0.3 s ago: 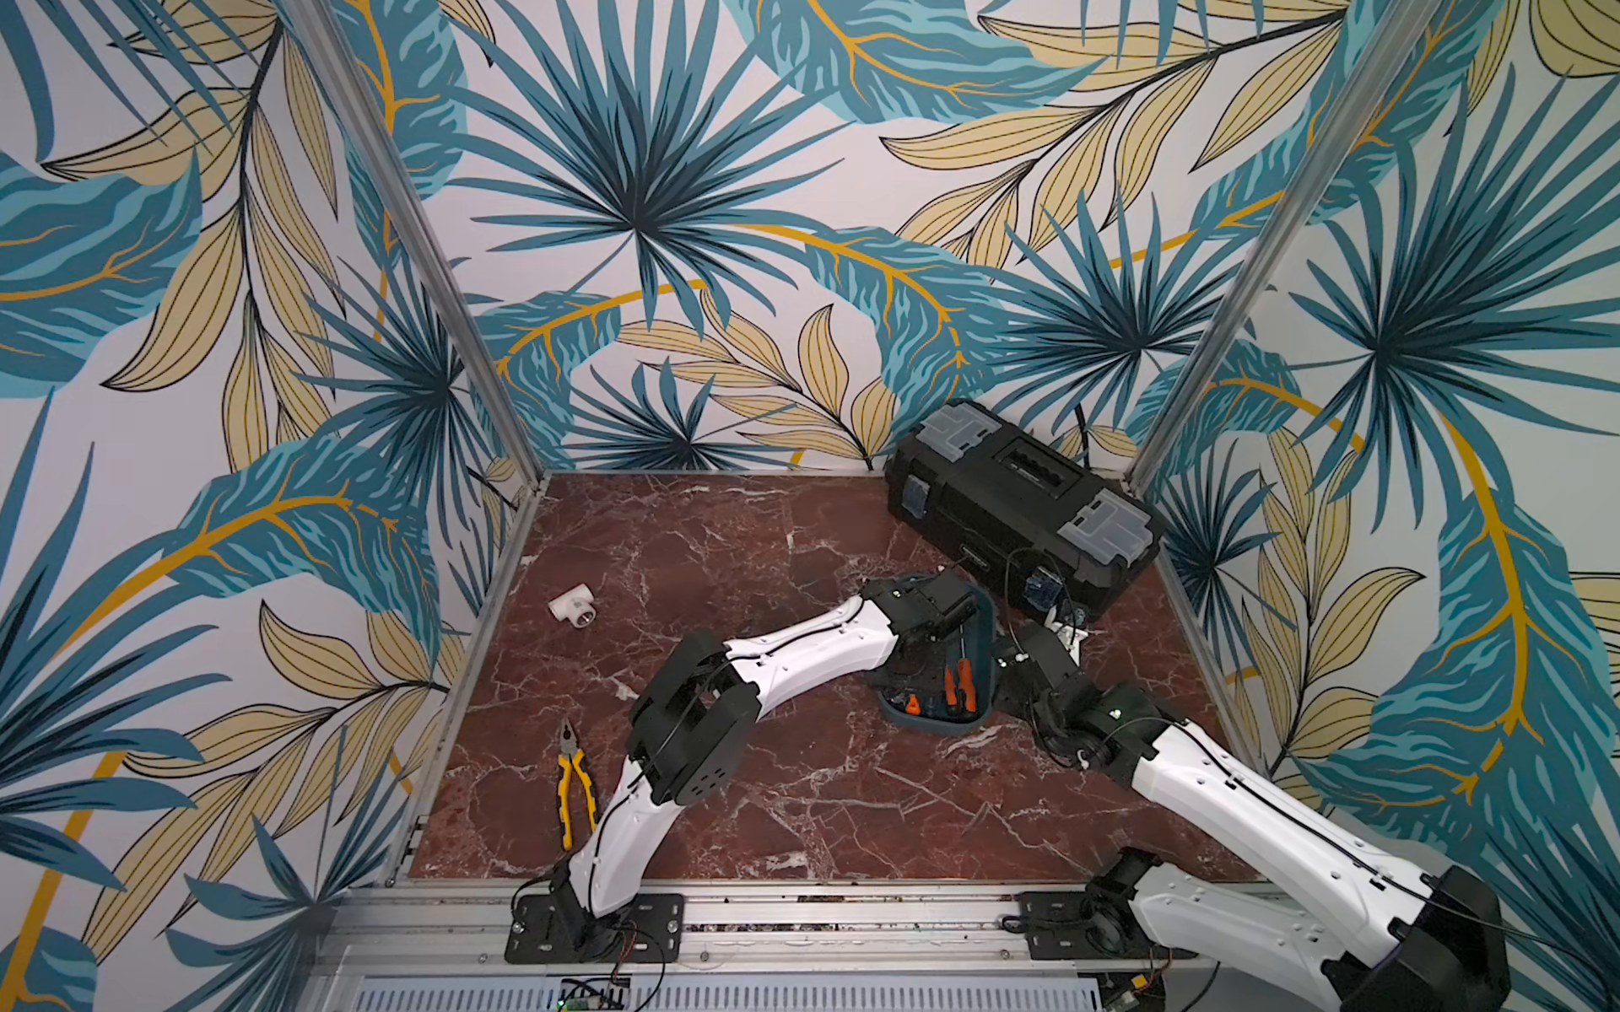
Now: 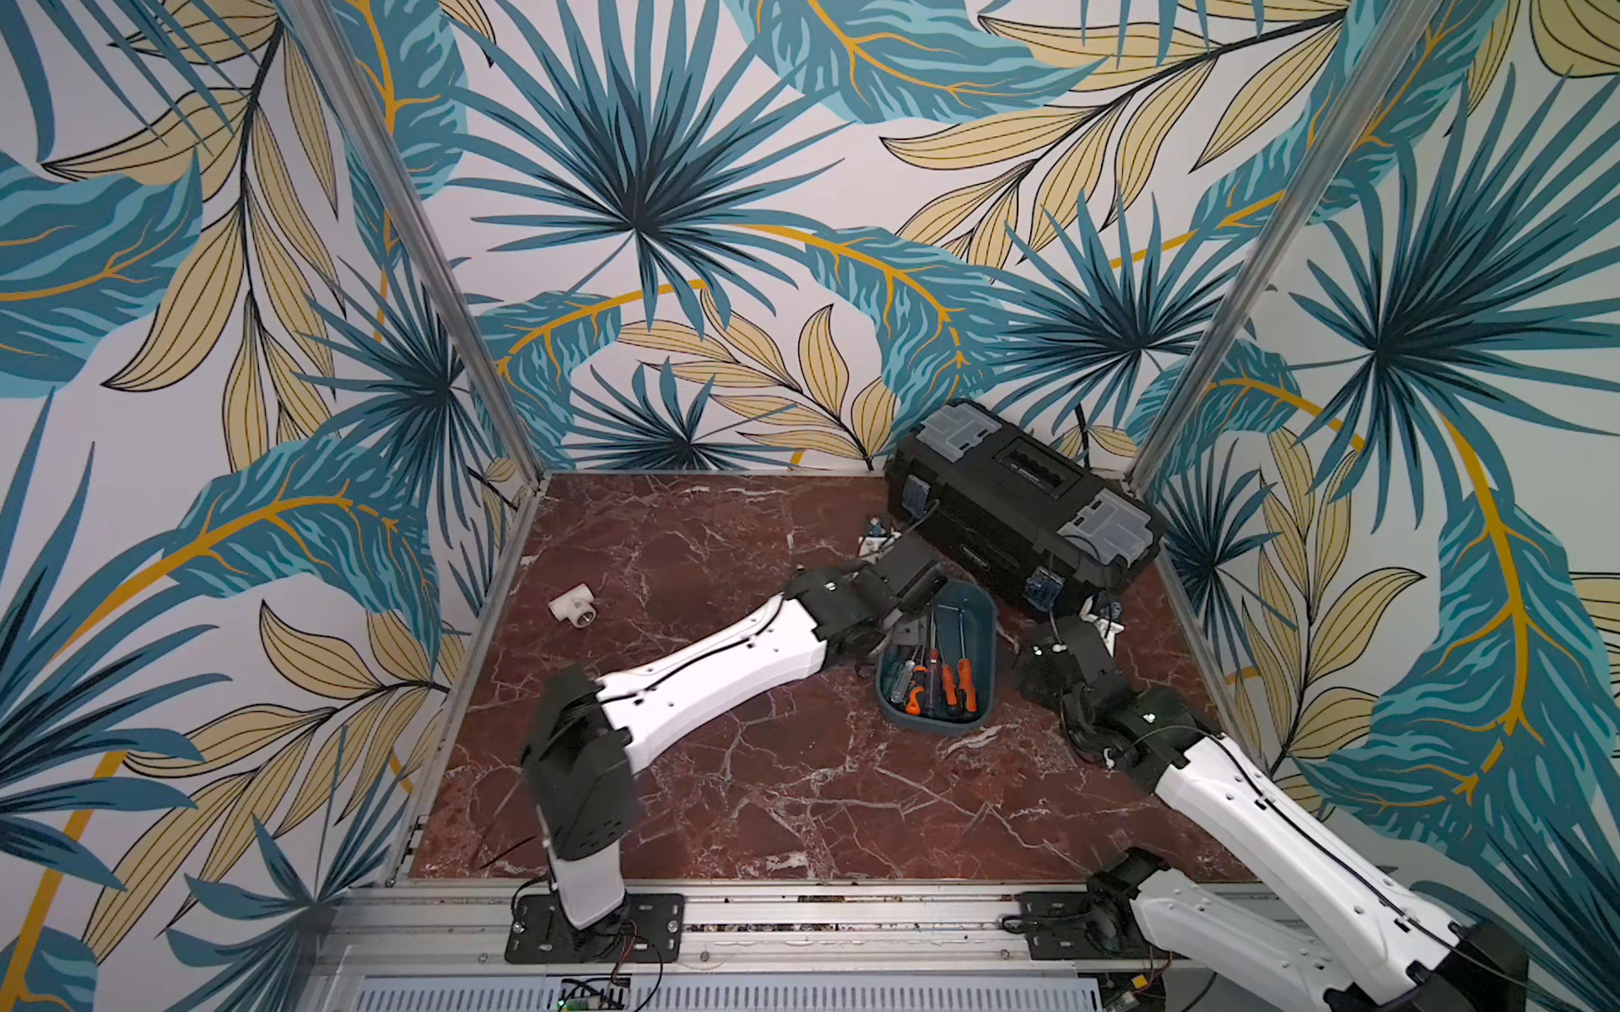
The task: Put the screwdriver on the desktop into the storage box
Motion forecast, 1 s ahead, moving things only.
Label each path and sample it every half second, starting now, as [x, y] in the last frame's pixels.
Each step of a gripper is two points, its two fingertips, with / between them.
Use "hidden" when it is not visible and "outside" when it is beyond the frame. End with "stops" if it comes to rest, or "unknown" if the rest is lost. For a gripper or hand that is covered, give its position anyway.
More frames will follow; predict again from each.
left gripper: [888, 577]/[926, 607] [652, 619]/[711, 628] [617, 636]/[678, 639]
right gripper: [1030, 660]/[1086, 648] [1056, 641]/[1117, 639] [1042, 640]/[1106, 644]

